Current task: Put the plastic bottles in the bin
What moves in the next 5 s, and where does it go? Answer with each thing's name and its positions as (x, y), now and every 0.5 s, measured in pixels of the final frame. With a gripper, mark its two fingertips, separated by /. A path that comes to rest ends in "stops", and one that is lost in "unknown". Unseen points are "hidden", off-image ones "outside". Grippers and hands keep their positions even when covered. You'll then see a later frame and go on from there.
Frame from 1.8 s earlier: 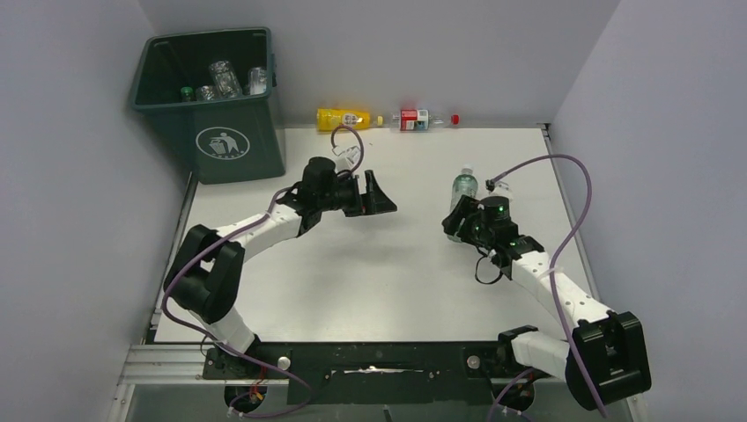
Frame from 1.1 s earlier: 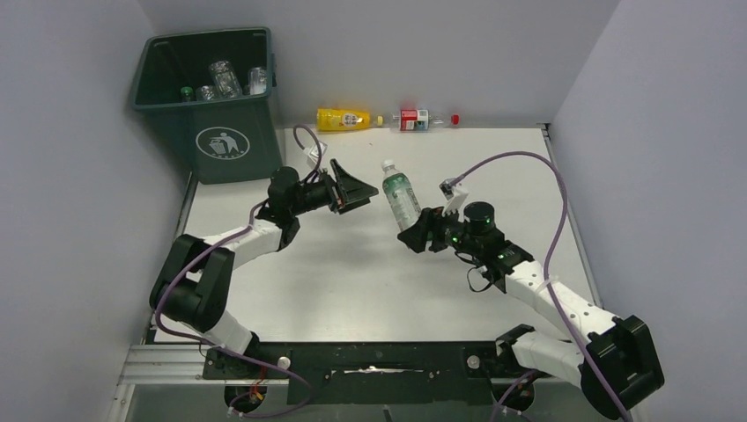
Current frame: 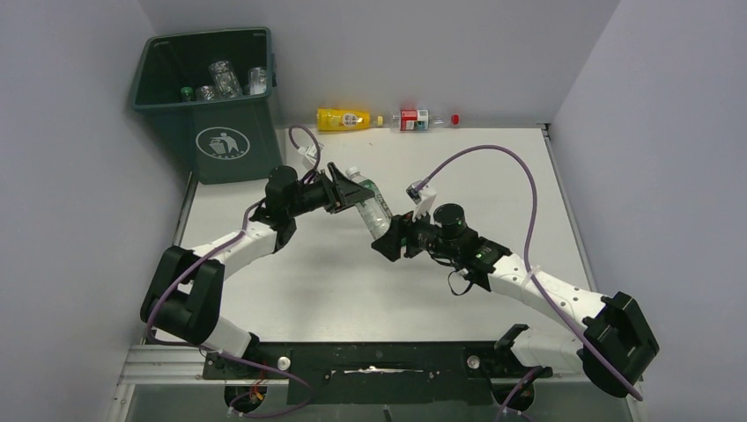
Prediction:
clear bottle with green label: (372, 207) (375, 202) (379, 197) (377, 196) (341, 127) (264, 60) (228, 62) (206, 83) (196, 94) (191, 98) (190, 99)
robot's left gripper: (365, 197)/(373, 193) (367, 189)/(376, 185) (372, 184)/(383, 181) (370, 184)/(381, 182) (328, 108)/(342, 106) (232, 30)/(253, 26) (188, 36)/(211, 29) (190, 59)/(218, 47) (178, 57)/(210, 42) (272, 107)/(304, 102) (327, 129)/(360, 129)
robot's right gripper: (374, 243)/(390, 235) (374, 244)/(397, 231) (382, 238)/(409, 226) (396, 228)/(423, 220) (402, 237)/(430, 231) (400, 248)/(427, 243) (395, 257)/(422, 252) (394, 257)/(421, 253) (389, 259)/(416, 255) (385, 263)/(410, 257) (389, 269)/(412, 261)

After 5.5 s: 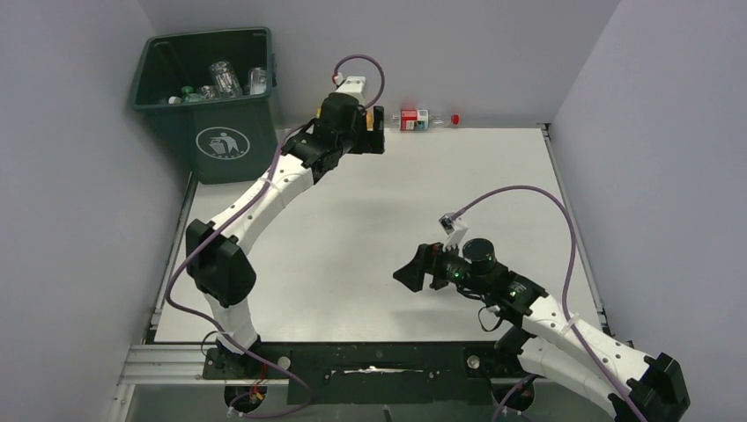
robot's left gripper: (350, 136)/(382, 139) (364, 149)/(394, 152) (358, 151)/(390, 153) (326, 115)/(355, 113) (321, 111)/(349, 110) (315, 109)/(343, 107) (324, 135)/(346, 134) (328, 147)/(351, 145) (302, 116)/(327, 112) (309, 122)/(331, 117) (316, 122)/(336, 117)
robot's right gripper: (394, 274)/(418, 267) (401, 276)/(427, 273) (401, 275)/(426, 273) (394, 278)/(418, 276) (388, 282)/(413, 281) (382, 280)/(408, 278) (382, 281)/(407, 278) (380, 281)/(405, 278) (408, 188)/(435, 197) (451, 130)/(467, 142) (452, 119)/(468, 129)

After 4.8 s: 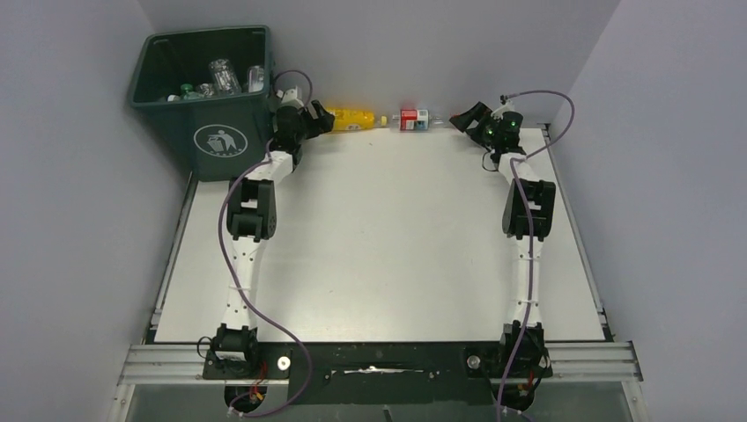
clear bottle with red label and cap: (421, 120) (424, 120) (422, 120) (404, 128) (409, 132) (431, 151) (435, 154) stops
yellow bottle: (351, 120) (357, 120) (377, 120) (405, 136) (407, 152) (409, 175) (412, 184) (414, 181) (414, 172) stops
robot's left gripper: (311, 123)/(332, 117) (321, 123)/(340, 119) (350, 140)/(368, 139) (377, 153)/(395, 155) (375, 165)/(393, 168) (376, 172)/(395, 176) (383, 175)/(403, 181) (382, 181)/(403, 188) (377, 180)/(399, 187) stops
robot's right gripper: (450, 121)/(466, 131) (452, 114)/(467, 123) (443, 115)/(458, 122) (422, 139)/(434, 141) (410, 165)/(418, 165) (403, 191)/(407, 191) (402, 218)/(417, 214) (419, 156)/(444, 155) (441, 156)/(469, 156) (439, 161)/(465, 158) (434, 168)/(459, 162)

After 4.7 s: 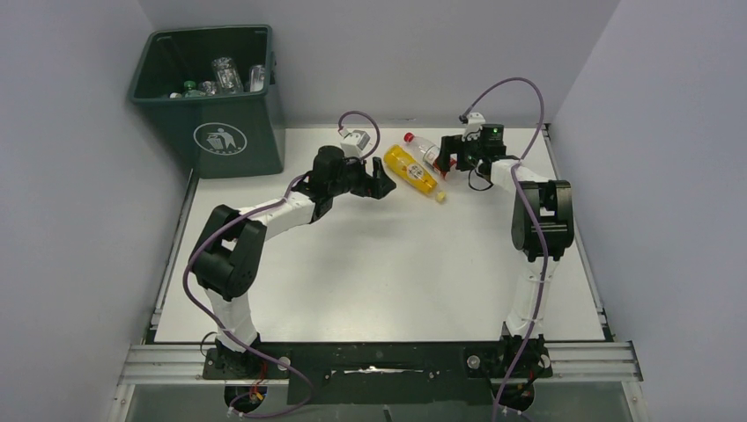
clear bottle with red label and cap: (434, 157) (433, 157) (435, 157) (444, 145) (427, 133) (384, 158) (364, 168) (359, 170) (345, 140) (316, 93) (268, 51)
robot's left gripper: (372, 178)/(395, 184) (373, 178)/(395, 184) (377, 177)/(399, 181) (375, 175)/(394, 176) (365, 172)/(376, 168) (361, 167)/(366, 162) (363, 168)/(368, 163) (366, 168)/(371, 164) (357, 149)/(367, 146) (312, 84)/(327, 80) (255, 34)/(274, 31)
robot's right gripper: (437, 163)/(462, 158) (431, 169)/(453, 164) (436, 171)/(452, 167) (449, 156)/(467, 153) (425, 161)/(442, 157) (389, 178)/(402, 172) (372, 188)/(384, 181) (367, 192)/(379, 184) (368, 192)/(390, 179) (379, 204)/(402, 190) (383, 215)/(407, 201)

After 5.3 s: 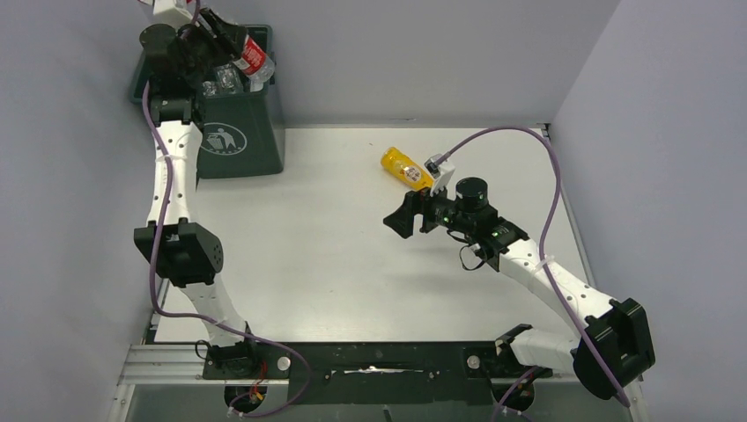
clear bottle with red label and cap: (242, 48) (231, 67) (228, 77) (229, 82) (228, 82) (228, 82) (233, 74) (253, 79) stops
robot's left gripper: (224, 33)/(243, 28) (214, 50)/(241, 40) (204, 50)/(232, 38) (170, 43)/(199, 27) (155, 56)/(182, 41) (190, 73)/(201, 67) (226, 83)/(235, 77) (215, 62)/(224, 56) (217, 89)/(241, 74) (264, 122)/(288, 112) (278, 132)/(304, 124)
robot's right gripper: (384, 220)/(408, 207) (384, 220)/(408, 208) (388, 219)/(412, 209) (391, 216)/(416, 207) (391, 218)/(415, 209) (390, 216)/(413, 208) (390, 216)/(413, 208) (400, 209)/(424, 203) (423, 185)/(448, 183) (433, 200)/(455, 197) (431, 193)/(449, 189)

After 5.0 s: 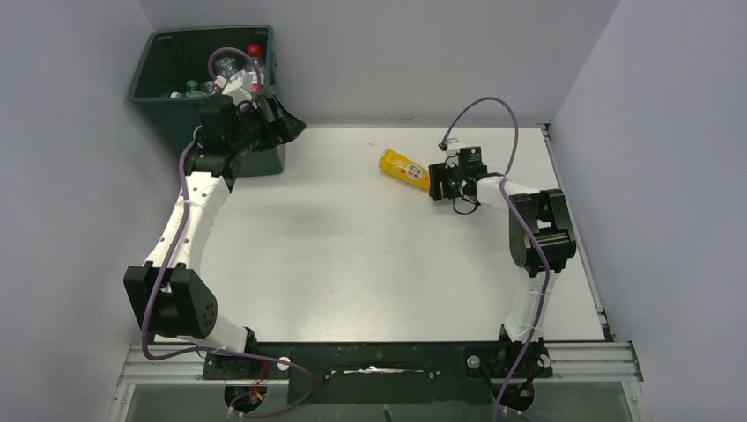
yellow bottle: (409, 171) (409, 169) (394, 179) (379, 186) (377, 173) (372, 166) (366, 160) (355, 163) (353, 164) (345, 157) (326, 137)
robot's left gripper: (278, 132)/(304, 124) (283, 134)/(309, 126) (289, 143)/(314, 136) (313, 164)/(336, 158) (331, 174)/(352, 168) (336, 174)/(355, 166) (341, 177)/(356, 167) (344, 171)/(356, 160) (345, 166)/(351, 160) (336, 159)/(344, 153) (319, 139)/(328, 133)
robot's right gripper: (431, 194)/(448, 189) (428, 197)/(438, 194) (418, 205)/(427, 201) (404, 214)/(414, 211) (399, 203)/(409, 201) (394, 199)/(404, 198) (391, 192)/(399, 190) (381, 198)/(389, 196) (378, 201)/(386, 198) (370, 206)/(394, 197) (377, 204)/(403, 195)

